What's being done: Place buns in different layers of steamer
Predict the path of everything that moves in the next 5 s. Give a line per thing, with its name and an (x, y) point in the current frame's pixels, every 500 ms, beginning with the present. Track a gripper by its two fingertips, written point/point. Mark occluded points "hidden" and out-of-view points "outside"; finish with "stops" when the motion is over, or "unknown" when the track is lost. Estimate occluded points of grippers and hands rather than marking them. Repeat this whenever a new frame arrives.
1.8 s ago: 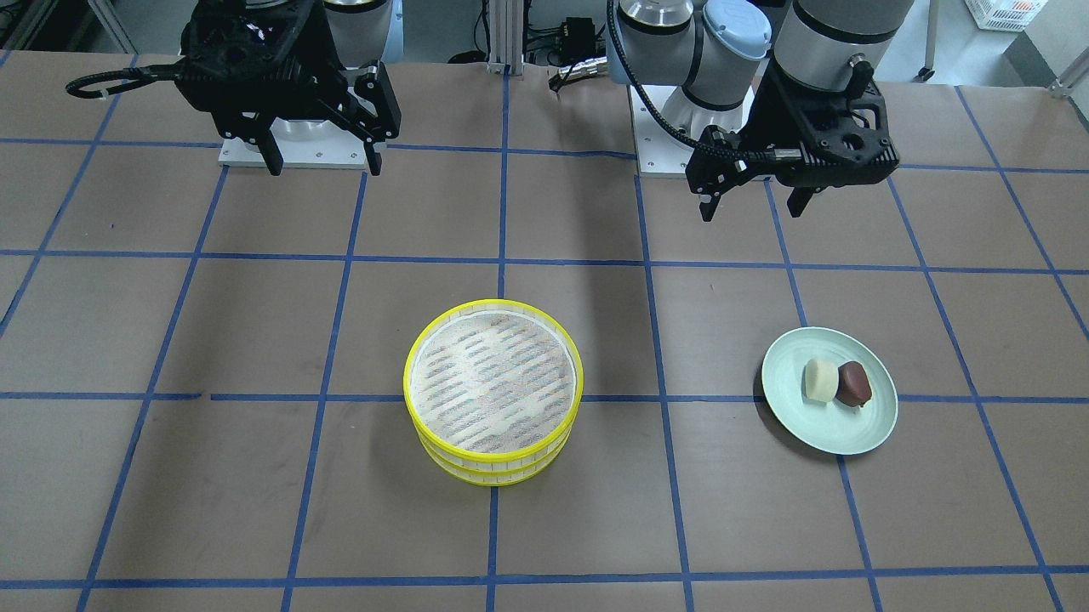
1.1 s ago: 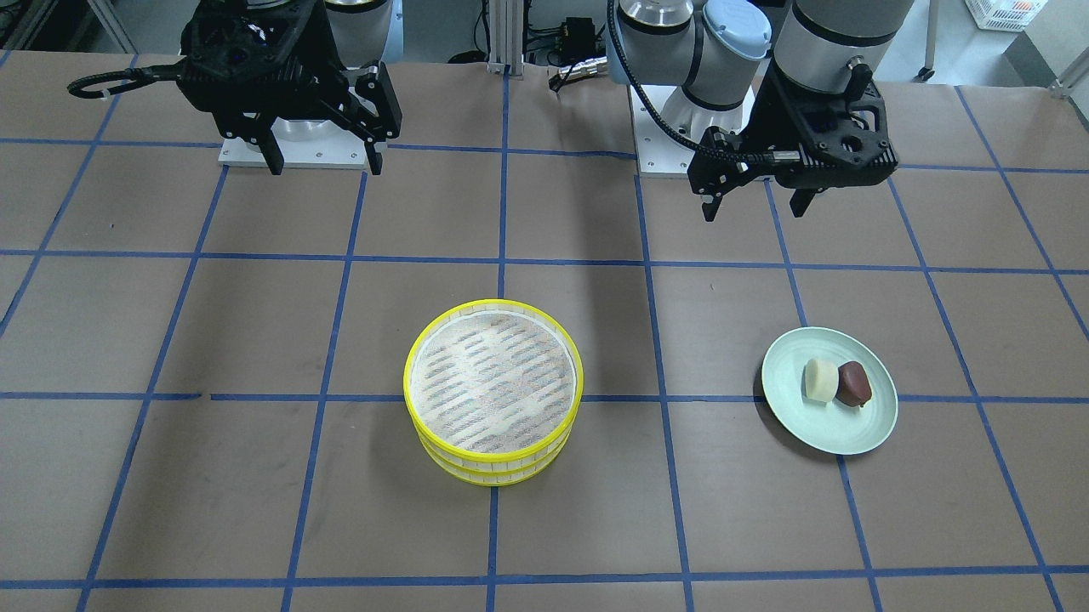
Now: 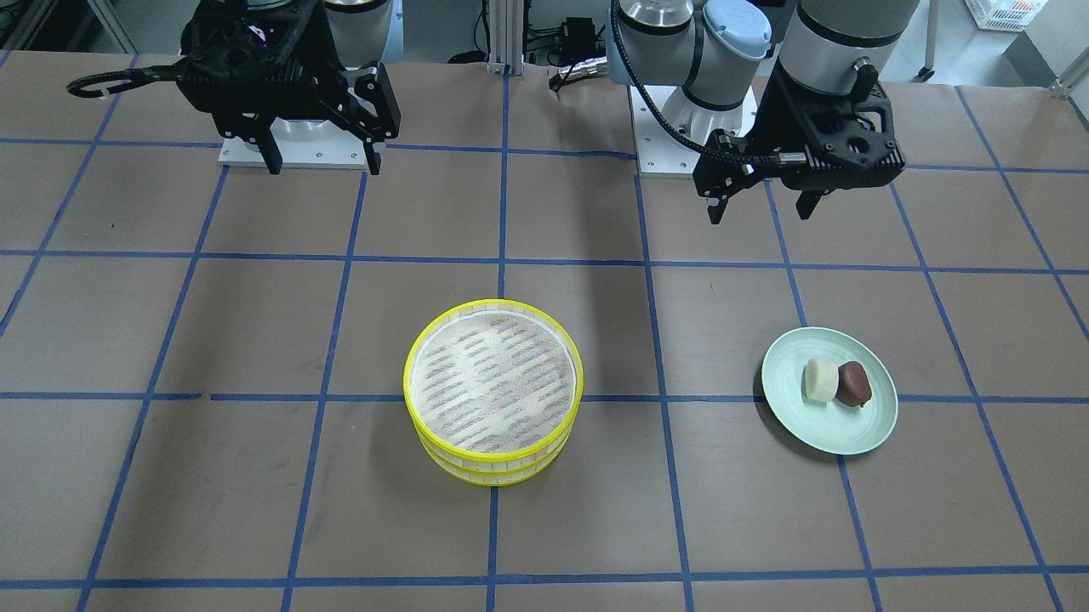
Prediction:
yellow-rimmed steamer layer: (493, 386) (493, 386) (493, 386) (493, 386) (493, 386) (492, 382) (484, 364) (477, 347) (427, 316) (361, 280) (294, 244)
robot's left gripper: (798, 216)/(717, 221) (854, 225)/(774, 234) (889, 268)/(815, 278) (896, 312)/(828, 311) (866, 348)/(804, 342) (850, 371)/(800, 366) (851, 387)/(802, 383) (847, 391)/(799, 387) stops
robot's right gripper: (374, 175)/(285, 174) (374, 175)/(284, 174) (377, 179)/(289, 178) (402, 237)/(324, 236) (429, 337)/(359, 333) (435, 364)/(386, 359) (416, 365)/(409, 364) (399, 347)/(393, 347) (304, 273)/(297, 273) (184, 235)/(177, 235) (175, 231)/(168, 231)

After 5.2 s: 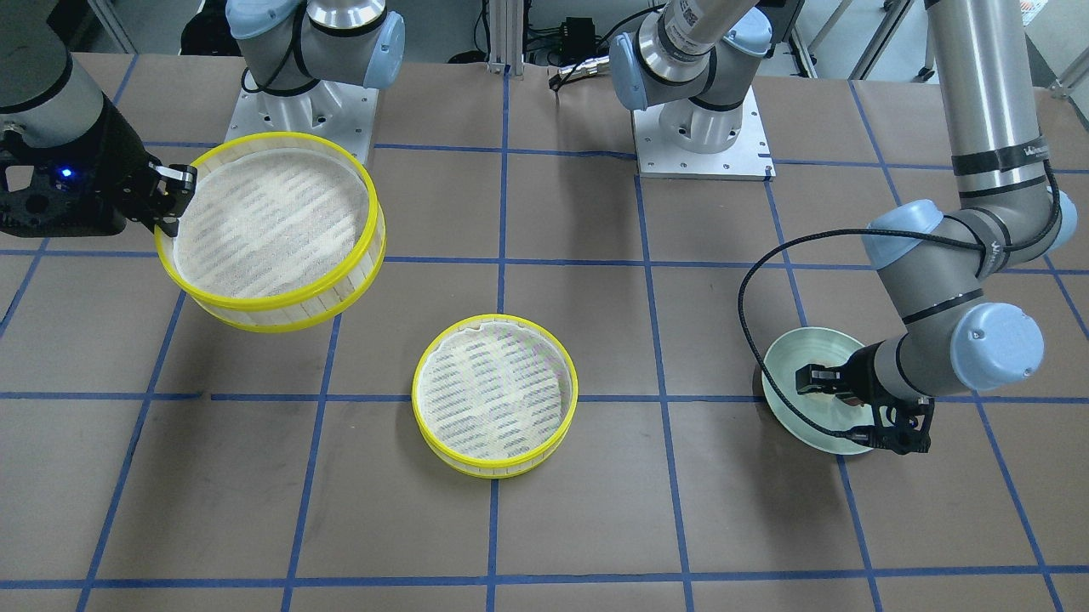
yellow-rimmed steamer layer: (271, 231) (271, 231) (272, 231) (272, 231) (272, 231) (272, 231) (272, 231) (272, 231) (272, 231) (272, 231) (311, 250)
white bun: (820, 381) (816, 383) (813, 385) (743, 395) (655, 406) (590, 400) (526, 394) (516, 411) (516, 423) stops
robot's left gripper: (842, 391)/(799, 387) (827, 388)/(814, 387) (822, 396)/(817, 396) (772, 410)/(768, 410) (650, 411)/(646, 411) (542, 405)/(538, 405) (506, 400)/(502, 400) (514, 391)/(489, 392) (559, 393)/(498, 394) (711, 413)/(643, 411) (876, 403)/(805, 393)
robot's right gripper: (175, 230)/(168, 231) (176, 230)/(169, 230) (176, 230)/(169, 230) (176, 230)/(169, 230) (176, 230)/(169, 230) (176, 230)/(169, 231) (176, 230)/(169, 231) (176, 230)/(169, 231) (176, 230)/(169, 231) (177, 230)/(169, 230) (201, 236)/(194, 236)

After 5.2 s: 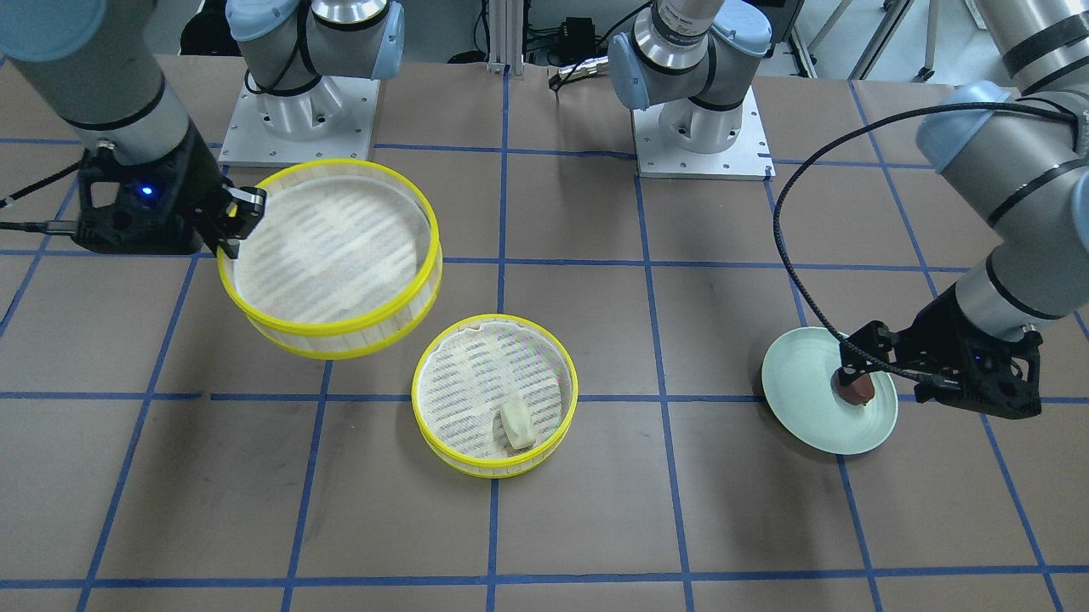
yellow-rimmed steamer layer: (330, 258) (407, 308) (484, 357) (501, 371) (500, 374) stops
brown bun: (854, 384) (854, 384) (854, 384) hidden hidden hidden hidden hidden (766, 389) (669, 376) (573, 363)
robot's left gripper: (908, 396)/(839, 382) (893, 380)/(833, 361) (883, 387)/(826, 371) (874, 393)/(820, 377) (858, 392)/(827, 383) (855, 393)/(846, 390) (853, 395)/(845, 394) (827, 396)/(819, 395) (783, 394)/(775, 394) (703, 382)/(695, 382) (573, 365)/(565, 365)
robot's right gripper: (236, 253)/(229, 253) (384, 342)/(377, 342) (415, 363)/(409, 363) (415, 364)/(409, 364) (416, 367)/(410, 366) (413, 371)/(407, 371) (411, 372)/(405, 372) (411, 368)/(403, 368) (435, 358)/(374, 358) (410, 265)/(328, 262) (373, 186)/(288, 181)

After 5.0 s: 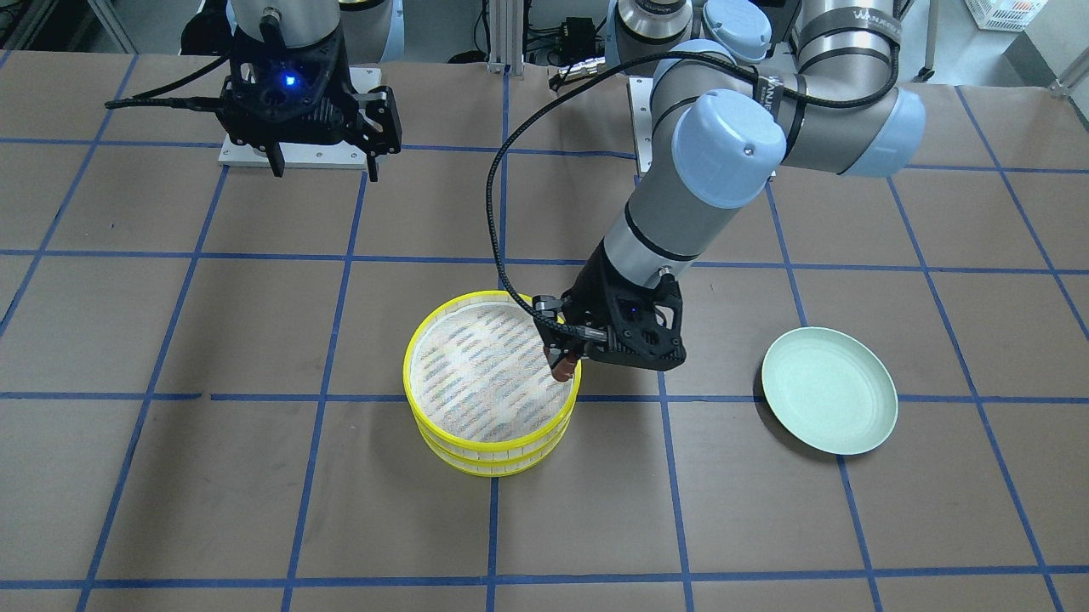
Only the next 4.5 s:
brown bun: (565, 362) (551, 380) (537, 397) (529, 406) stops
robot's left gripper: (566, 365)/(557, 364) (515, 363)/(505, 361) (546, 364)/(481, 351) (653, 348)/(581, 346) (738, 281)/(659, 283) (761, 226)/(681, 227) (746, 213)/(666, 209) stops

